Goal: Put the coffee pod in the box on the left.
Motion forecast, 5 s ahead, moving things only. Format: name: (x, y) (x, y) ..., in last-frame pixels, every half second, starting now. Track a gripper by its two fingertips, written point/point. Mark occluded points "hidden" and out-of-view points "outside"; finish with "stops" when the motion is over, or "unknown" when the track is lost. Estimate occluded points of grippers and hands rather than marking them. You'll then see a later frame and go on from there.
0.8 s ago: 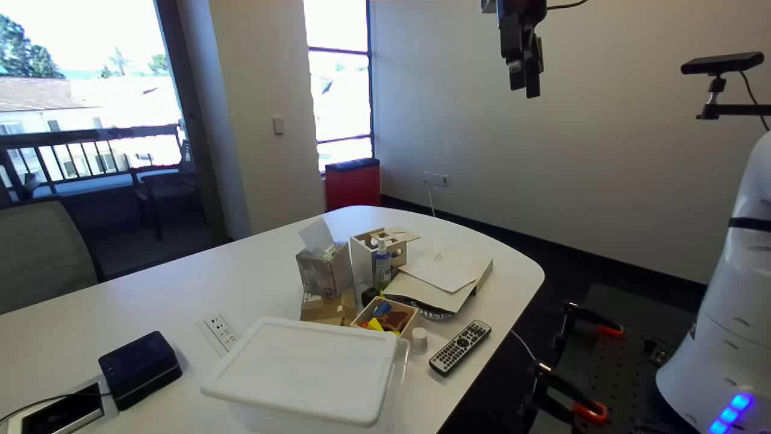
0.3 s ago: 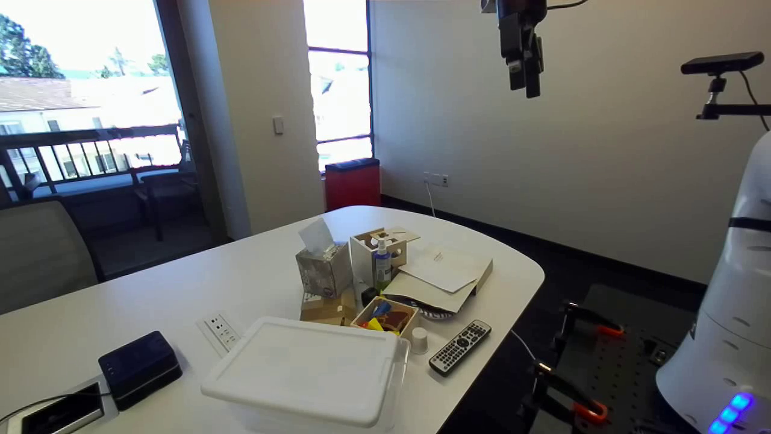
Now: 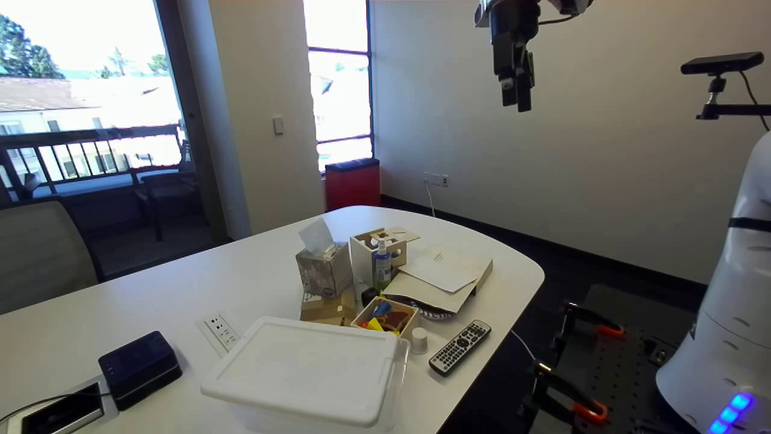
white coffee pod: (419, 340) (419, 340) (419, 340) (419, 340) (419, 340) (419, 340) (419, 340) (419, 340) (418, 331) (413, 317) (405, 306)
gripper: (522, 112)/(510, 106) (489, 207)/(478, 213) (466, 277)/(457, 288) (448, 304)/(439, 319) (437, 316)/(430, 332) (431, 328)/(425, 345) (426, 337)/(418, 355) (422, 341)/(416, 354) (421, 338)/(417, 347) (420, 306)/(415, 315) (406, 286)/(401, 295)

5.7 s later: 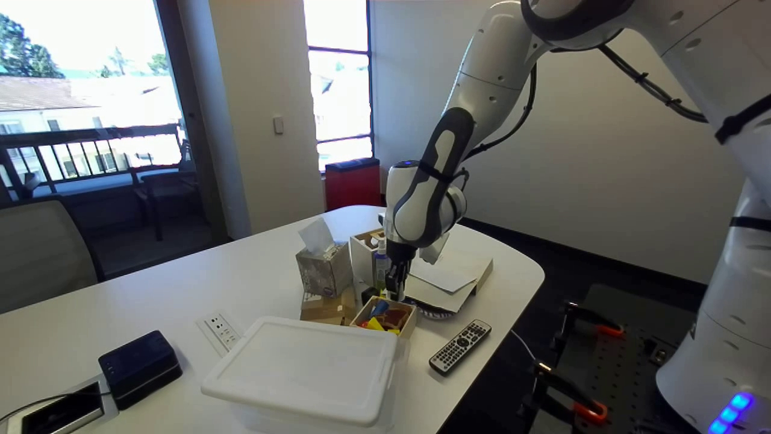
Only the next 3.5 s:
white coffee pod: (394, 291) (392, 296) (389, 301) (389, 306) (394, 308) stops
gripper: (399, 289)/(395, 298) (400, 298)/(395, 306) (394, 299)/(390, 307) (392, 301)/(387, 309) (396, 302)/(389, 314) (400, 302)/(390, 318) (396, 290)/(386, 305) (398, 258)/(386, 269)

